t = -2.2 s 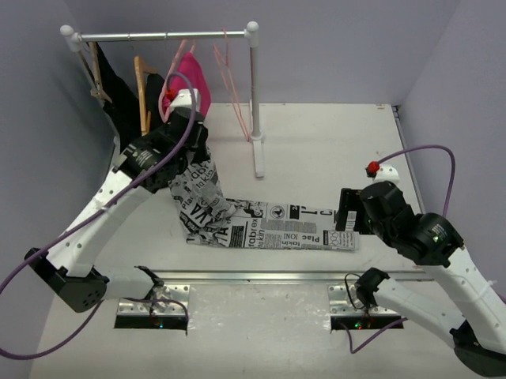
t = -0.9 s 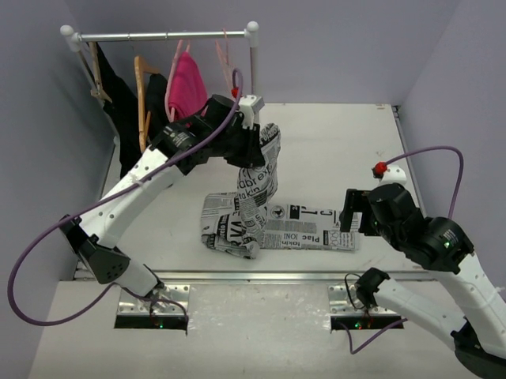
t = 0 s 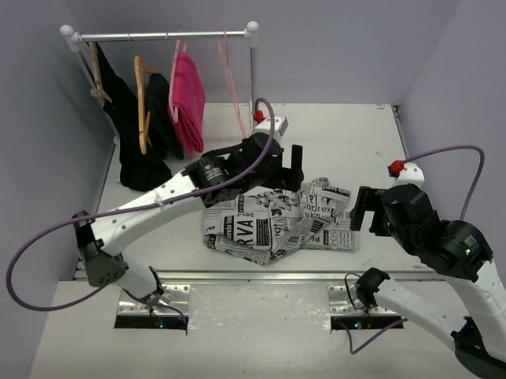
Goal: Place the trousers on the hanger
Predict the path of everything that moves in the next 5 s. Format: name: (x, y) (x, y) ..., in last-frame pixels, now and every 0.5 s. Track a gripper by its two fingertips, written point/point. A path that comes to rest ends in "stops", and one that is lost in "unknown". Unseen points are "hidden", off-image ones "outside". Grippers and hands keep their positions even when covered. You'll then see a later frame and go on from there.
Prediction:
newspaper-print trousers: (275, 222) (275, 222) (277, 222) (284, 225) (282, 231) (281, 233) (281, 233) (281, 233) (282, 235) (286, 243) (282, 244)
robot's left gripper: (268, 167)/(299, 174) (198, 204)/(226, 199) (208, 230)/(221, 229) (223, 221)/(225, 221) (216, 225)/(217, 225) (199, 233)/(221, 220) (194, 235)/(218, 223) (200, 224)/(225, 214) (238, 215)/(244, 213) (235, 251)/(235, 251) (228, 252)/(228, 251)
robot's right gripper: (352, 213)/(387, 216) (304, 204)/(334, 200) (303, 195)/(310, 193) (333, 196)/(334, 196) (347, 228)/(356, 231) (335, 230)/(353, 230) (305, 235)/(309, 234) (331, 274)/(334, 273) (306, 238)/(307, 238) (312, 267)/(312, 267) (309, 255)/(309, 255)

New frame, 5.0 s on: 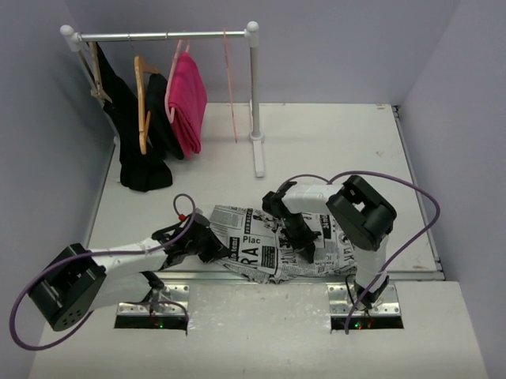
newspaper-print trousers: (283, 245) (272, 232) (266, 225) stops
thin pink wire hanger: (230, 90) (230, 90) (230, 90) (230, 90) (230, 90) (230, 90) (233, 89) (241, 85) (245, 85) stops
robot's left gripper: (230, 252)/(230, 252) (204, 240)/(219, 227) (197, 221)/(197, 221) (184, 226)/(185, 225) (187, 214)/(192, 209) (200, 238)/(200, 238) (189, 236)/(205, 225) (184, 234)/(207, 224) (183, 238)/(205, 228) stops
robot's right gripper: (311, 261)/(311, 261) (294, 228)/(294, 228) (314, 201)/(315, 200) (328, 229)/(328, 229) (305, 207)/(308, 207) (252, 177)/(277, 169) (222, 118)/(246, 113) (229, 116)/(237, 114) (233, 113)/(242, 111) (228, 118)/(237, 115) (229, 127)/(254, 120)

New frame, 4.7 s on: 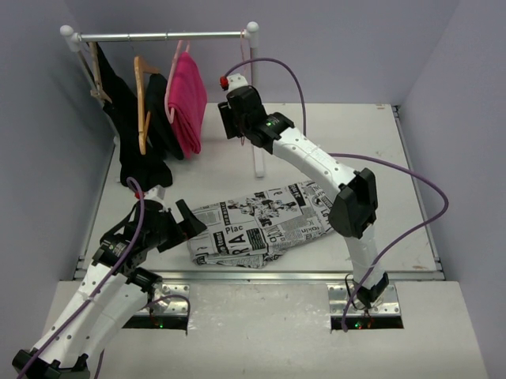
newspaper-print trousers: (266, 224) (266, 224) (266, 224) (266, 224) (266, 224) (266, 224) (266, 224) (267, 224) (270, 224) (276, 222) (290, 220)
thin pink wire hanger: (244, 88) (245, 88) (243, 87) (242, 85) (241, 84) (239, 82) (261, 114) (277, 163) (271, 207) (271, 215) (276, 215)
robot's left gripper: (182, 239)/(205, 229) (181, 239)/(204, 229) (182, 238)/(205, 230) (182, 238)/(205, 230) (182, 238)/(205, 231) (182, 238)/(205, 231) (180, 242)/(202, 228) (189, 252)/(208, 237) (207, 241)/(207, 241) (231, 222)/(231, 222) (273, 228)/(273, 227)
robot's right gripper: (229, 126)/(242, 121) (231, 126)/(255, 120) (235, 125)/(261, 117) (236, 131)/(255, 124) (249, 132)/(249, 132) (252, 129)/(252, 129) (272, 155)/(272, 155) (292, 221)/(292, 221) (285, 257)/(285, 257) (280, 273)/(280, 273) (281, 275)/(281, 275)

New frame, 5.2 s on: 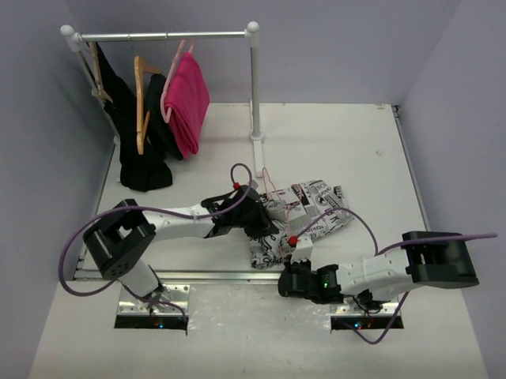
newspaper-print trousers: (296, 219) (300, 220) (299, 220) (299, 220) (299, 220) (299, 220) (299, 220) (297, 220) (296, 221) (293, 215) (296, 208)
thin pink wire hanger: (277, 216) (281, 218) (277, 218) (271, 218) (268, 219) (265, 220) (258, 224) (255, 230) (252, 235) (249, 233) (251, 227)
robot's left gripper: (278, 231)/(278, 231) (292, 235)/(298, 232) (274, 213)/(288, 205) (260, 219)/(269, 212) (253, 208)/(261, 200) (271, 201)/(271, 201) (262, 204)/(262, 204) (256, 213)/(256, 213) (252, 220)/(252, 220) (242, 219)/(242, 219) (238, 216)/(238, 216)
robot's right gripper: (284, 275)/(284, 275) (287, 275)/(287, 275) (284, 273)/(284, 273) (282, 272)/(282, 272) (280, 273)/(280, 273) (279, 274)/(279, 274) (273, 285)/(292, 275) (296, 236)/(319, 234) (293, 238)/(301, 237) (282, 204)/(282, 204) (317, 194)/(317, 194)

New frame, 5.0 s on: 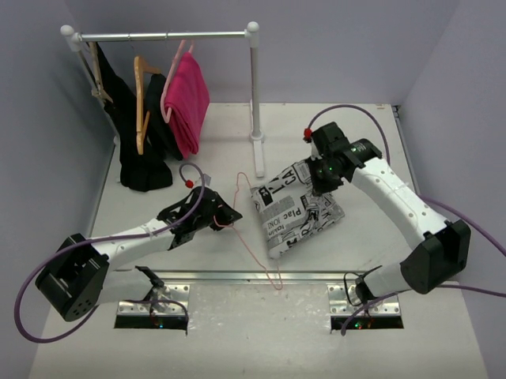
newspaper-print trousers: (296, 208) (295, 208) (288, 214) (273, 216) (273, 216) (273, 216) (273, 215) (273, 215) (278, 208) (293, 201) (295, 206)
thin pink wire hanger: (251, 227) (251, 225) (247, 226) (236, 230) (236, 230) (236, 230) (236, 230) (236, 230) (240, 228) (251, 222) (252, 221)
robot's left gripper: (238, 216)/(238, 216) (239, 211)/(239, 211) (236, 212)/(236, 212) (227, 214)/(227, 214) (227, 215)/(227, 215) (229, 215)/(229, 215) (230, 215)/(230, 215) (230, 214)/(230, 214) (230, 214)/(230, 214) (242, 207)/(242, 207) (241, 209)/(241, 209)
robot's right gripper: (317, 194)/(317, 194) (329, 197)/(329, 197) (321, 205)/(336, 206) (314, 205)/(315, 205) (296, 209)/(309, 207) (281, 209)/(298, 207) (277, 204)/(298, 202) (291, 217)/(296, 216) (294, 191)/(294, 191) (331, 191)/(331, 191) (343, 209)/(343, 209)

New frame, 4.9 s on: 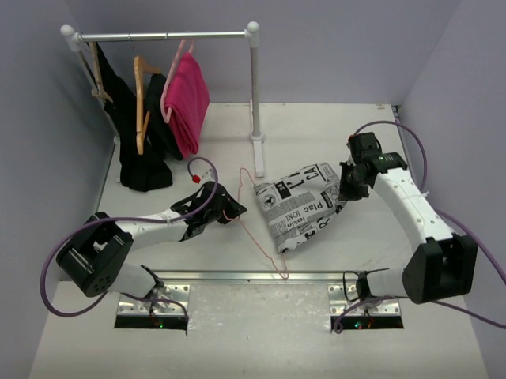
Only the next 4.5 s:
newspaper-print trousers: (299, 205) (282, 212) (274, 216) (272, 216) (271, 216) (268, 219) stops
thin pink wire hanger: (255, 220) (242, 224) (236, 225) (236, 225) (235, 226) (232, 240) (229, 241) (230, 236) stops
robot's left gripper: (242, 209)/(242, 209) (233, 210)/(233, 210) (229, 213)/(229, 213) (230, 216)/(230, 216) (229, 217)/(229, 217) (229, 226)/(229, 226) (229, 222)/(229, 222) (231, 216)/(231, 216) stops
robot's right gripper: (343, 200)/(343, 200) (323, 217)/(326, 217) (308, 194)/(317, 194) (287, 200)/(287, 199) (268, 199)/(271, 198) (254, 207)/(271, 200) (255, 231)/(279, 216) (236, 283)/(260, 265) (235, 283)/(254, 270) (240, 278)/(248, 274)

